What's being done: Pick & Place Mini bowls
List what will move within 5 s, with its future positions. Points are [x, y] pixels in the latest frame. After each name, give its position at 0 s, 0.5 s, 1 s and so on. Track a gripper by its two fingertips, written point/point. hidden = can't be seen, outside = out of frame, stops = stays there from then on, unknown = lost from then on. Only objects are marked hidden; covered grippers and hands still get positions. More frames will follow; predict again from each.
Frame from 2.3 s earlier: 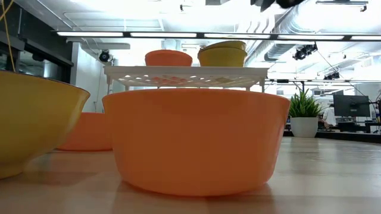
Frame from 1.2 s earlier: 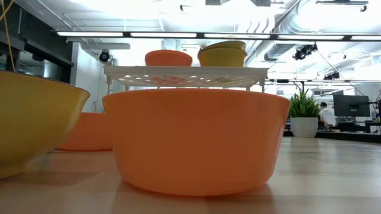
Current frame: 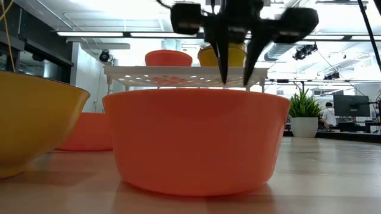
yellow bowl: hidden hidden hidden hidden [210, 14] [218, 2] [221, 16] [229, 4] [209, 12] [213, 30] [214, 34]
robot's right gripper: [229, 84]/[246, 85] [232, 115]/[250, 117] [230, 129]/[244, 131] [233, 101]/[234, 101] [243, 23]/[243, 24] [241, 5]/[241, 5] [238, 25]/[238, 25] [246, 13]/[246, 13] [229, 19]/[229, 19] [234, 35]/[234, 35] [236, 39]/[236, 39]

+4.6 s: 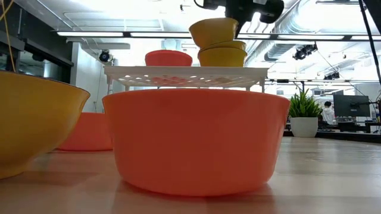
yellow bowl: [214, 34] [214, 34] [214, 35] [217, 30] [223, 23] [235, 29] [228, 33] [222, 41] [221, 47] [223, 46] [227, 45]
robot's right gripper: [235, 37]/[235, 37] [236, 39]/[236, 39] [236, 38]/[236, 38] [236, 38]/[236, 38] [243, 26]/[243, 26] [257, 31]/[257, 31] [246, 35]/[246, 35] [243, 42]/[243, 42] [243, 53]/[243, 53] [237, 50]/[244, 52] [238, 38]/[249, 42]

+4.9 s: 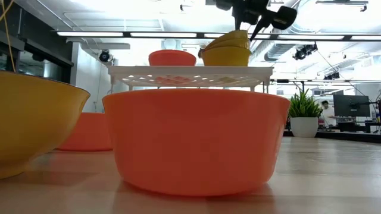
robot's right gripper: [236, 41]/[247, 45] [240, 27]/[247, 31] [251, 9]/[251, 9] [240, 28]/[240, 28] [239, 42]/[239, 42] [231, 40]/[231, 40] [241, 6]/[241, 6] outside outside outside outside/[304, 7]

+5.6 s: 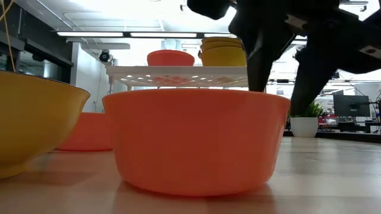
orange bowl: [196, 140] [198, 140] [204, 140] [186, 96] [174, 16] [156, 8] [153, 24] [156, 29] [160, 25] [171, 17] [178, 17]
robot's right gripper: [261, 99]/[296, 112] [269, 116]/[300, 128] [277, 118]/[279, 119] [266, 99]/[266, 99] [239, 22]/[239, 22] outside [181, 24]/[181, 24] [180, 35]/[180, 35] [185, 37]/[185, 37] [195, 18]/[195, 18] [196, 15]/[196, 15]

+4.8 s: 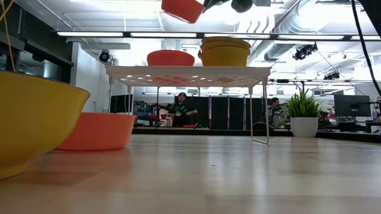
orange bowl: [182, 7] [171, 33] [171, 39] [171, 44] [170, 48] [169, 47] [168, 47] [167, 45] [168, 52] [169, 58] [169, 58]
robot's right gripper: [203, 12]/[203, 12] [194, 35]/[194, 35] [195, 40]/[195, 40] [193, 43]/[193, 43] [194, 46]/[194, 46] [193, 46]/[193, 46] [193, 46]/[193, 46] [192, 45]/[192, 45] [188, 43]/[194, 46] [184, 40]/[190, 43] [179, 27]/[185, 32]

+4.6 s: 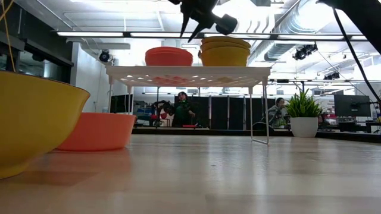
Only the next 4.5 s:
robot's left gripper: outside outside outside outside outside [26, 11]/[10, 5] [21, 62]/[9, 57] [20, 86]/[8, 84] [28, 98]/[11, 95] [36, 113]/[14, 114]
robot's right gripper: [182, 38]/[188, 41] [178, 22]/[184, 27] outside outside [118, 6]/[129, 19] [159, 56]/[173, 68] [279, 61]/[293, 67] [299, 39]/[310, 44] [309, 40]/[318, 46] [318, 43]/[325, 49]

